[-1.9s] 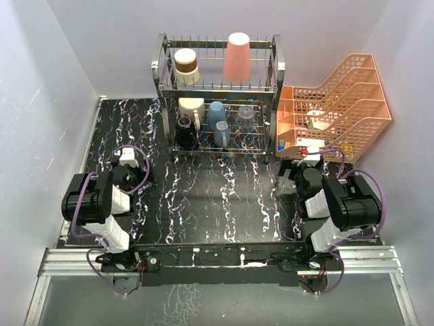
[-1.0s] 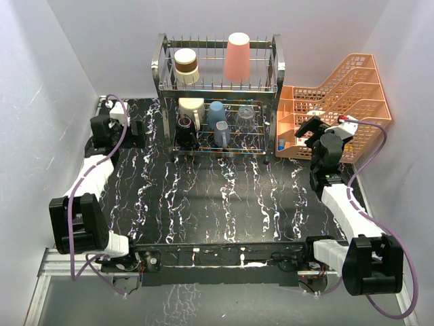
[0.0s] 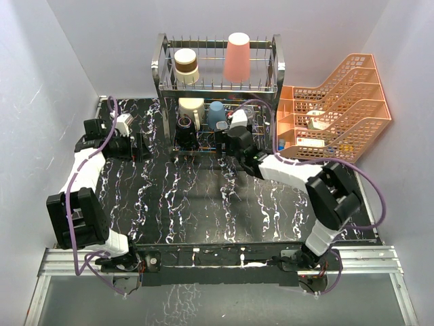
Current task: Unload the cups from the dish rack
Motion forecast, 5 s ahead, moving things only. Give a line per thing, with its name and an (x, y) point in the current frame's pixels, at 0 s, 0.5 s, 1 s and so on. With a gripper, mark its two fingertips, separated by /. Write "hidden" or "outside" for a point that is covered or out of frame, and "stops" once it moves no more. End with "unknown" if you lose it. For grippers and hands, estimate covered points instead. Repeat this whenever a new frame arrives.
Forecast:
small grey-blue mug: (222, 134) hidden (222, 134) (222, 131) (214, 149) (198, 165) (184, 170) (178, 171) (156, 158) (142, 145) (141, 137)
robot's left gripper: (136, 153)/(152, 156) (140, 157)/(155, 161) (141, 151)/(156, 159) (147, 154)/(160, 164) (172, 160)/(179, 181) (173, 162)/(178, 186) (174, 158)/(179, 174) (174, 161)/(175, 164) (146, 150)/(147, 152) (136, 144)/(138, 145) (136, 136)/(138, 136)
robot's right gripper: (218, 143)/(237, 139) (216, 142)/(230, 139) (222, 141)/(224, 140) (226, 138)/(229, 138) (216, 163)/(218, 163) (198, 174)/(199, 174) (186, 182)/(187, 183) (176, 179)/(179, 185) (202, 157)/(214, 165) (215, 160)/(236, 164) (208, 156)/(230, 154)

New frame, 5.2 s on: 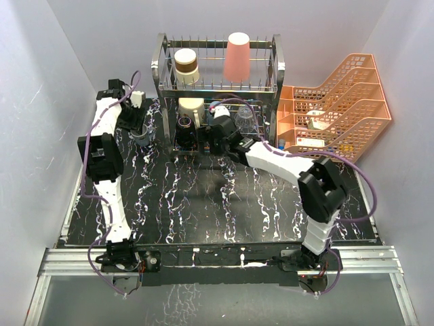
black mug with cream interior: (186, 132) (186, 132) (188, 131) (198, 134) (207, 143) (205, 156) (196, 168) (187, 171) (176, 168) (170, 161) (171, 162)
robot's left gripper: (132, 131)/(141, 133) (125, 122)/(141, 127) (129, 128)/(142, 137) (138, 136)/(147, 153) (156, 152)/(162, 174) (178, 156)/(181, 179) (182, 155)/(185, 174) (180, 159)/(181, 162) (158, 158)/(158, 158) (144, 164)/(145, 164) (151, 154)/(163, 160)
robot's right gripper: (199, 148)/(220, 144) (189, 143)/(203, 138) (192, 142)/(195, 141) (206, 146)/(209, 145) (210, 157)/(212, 157) (204, 176)/(205, 177) (191, 181)/(191, 183) (183, 182)/(184, 186) (211, 161)/(216, 174) (223, 165)/(233, 177) (226, 169)/(240, 179)

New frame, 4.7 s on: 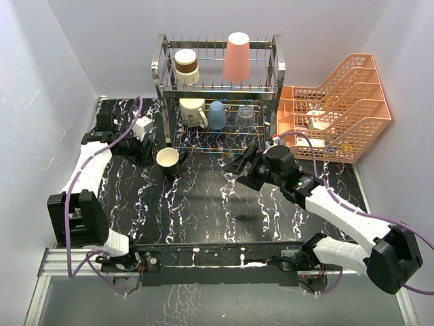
black mug with cream interior: (170, 162) (171, 162) (167, 165) (150, 161) (143, 156) stops
two-tier metal dish rack: (218, 96) (218, 96) (218, 96) (218, 96) (218, 96) (218, 91) (218, 89) stops
tall pink cup: (237, 58) (237, 58) (237, 58) (237, 58) (237, 58) (236, 52) (235, 50) stops
robot's left gripper: (145, 155)/(155, 163) (156, 157)/(167, 161) (160, 161)/(161, 161) (135, 157)/(135, 157) (134, 148)/(135, 149) (124, 137)/(139, 140) (126, 138)/(142, 141) (126, 133)/(143, 137) (129, 132)/(146, 137) (132, 134)/(147, 141) (137, 140)/(149, 151)
robot's right gripper: (225, 167)/(237, 178) (227, 169)/(241, 178) (229, 167)/(243, 175) (232, 166)/(247, 173) (225, 149)/(244, 152) (208, 130)/(226, 128) (221, 138)/(240, 138) (233, 114)/(254, 117) (237, 106)/(257, 110) (235, 102)/(251, 105) (233, 112)/(249, 112)

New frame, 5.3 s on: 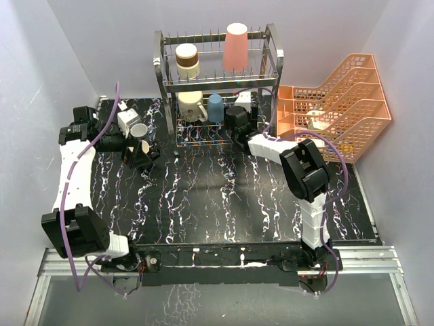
clear glass: hidden hidden (219, 148) (202, 174) (193, 177) (187, 176) (175, 173) (173, 169) stops
robot's left gripper: (140, 145)/(151, 160) (161, 156)/(169, 179) (175, 149)/(181, 174) (185, 157)/(188, 178) (187, 166)/(187, 167) (183, 165)/(184, 166) (175, 166)/(176, 166) (172, 158)/(173, 161) (162, 146)/(169, 161) (163, 164)/(167, 182) (164, 166)/(168, 183)
robot's right gripper: (233, 118)/(249, 118) (227, 124)/(244, 125) (215, 134)/(231, 138) (198, 166)/(207, 175) (188, 166)/(193, 178) (200, 166)/(208, 182) (223, 177)/(240, 186) (221, 145)/(244, 146) (213, 128)/(234, 125) (214, 117)/(234, 115) (216, 106)/(236, 105)

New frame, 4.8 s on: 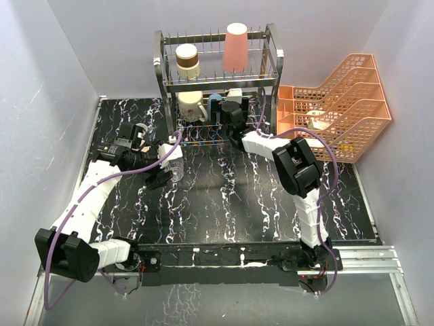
blue cup: (216, 108) (215, 104) hidden (228, 114) (225, 122) (215, 145) (204, 152) (195, 157) (189, 163) (192, 170) (195, 173)
robot's left gripper: (163, 166)/(168, 183) (164, 166)/(168, 183) (164, 166)/(168, 184) (166, 162)/(172, 179) (163, 150)/(173, 169) (161, 158)/(170, 181) (165, 161)/(171, 185) (177, 154)/(181, 174) (182, 154)/(183, 158) (184, 158)/(184, 159) (196, 167)/(196, 168)
robot's right gripper: (217, 109)/(237, 108) (211, 104)/(231, 103) (211, 98)/(226, 97) (220, 111)/(235, 110) (215, 121)/(233, 119) (209, 141)/(227, 142) (199, 144)/(214, 151) (192, 147)/(201, 159) (185, 152)/(188, 167) (199, 154)/(205, 172) (242, 158)/(253, 175)

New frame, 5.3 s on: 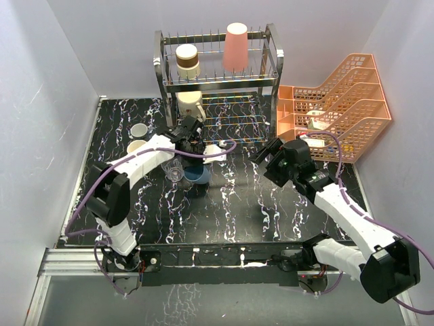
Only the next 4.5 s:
cream patterned mug: (191, 106) (191, 106) (191, 106) (191, 106) (191, 106) (191, 106) (192, 107) (207, 112) (226, 117) (234, 126)
robot's left gripper: (197, 165)/(197, 166) (198, 158)/(198, 171) (170, 128)/(180, 150) (143, 148)/(158, 166) (143, 143)/(159, 161) (148, 151)/(162, 168) (151, 151)/(163, 167) (154, 150)/(164, 166) (181, 141)/(188, 162) (193, 133)/(200, 154)
robot's right gripper: (250, 158)/(265, 173) (256, 152)/(272, 166) (236, 127)/(255, 136) (204, 129)/(223, 126) (198, 126)/(215, 120) (193, 117)/(205, 112) (199, 115)/(201, 114) (215, 124)/(218, 123) (229, 124)/(232, 124) (235, 127)/(237, 128)

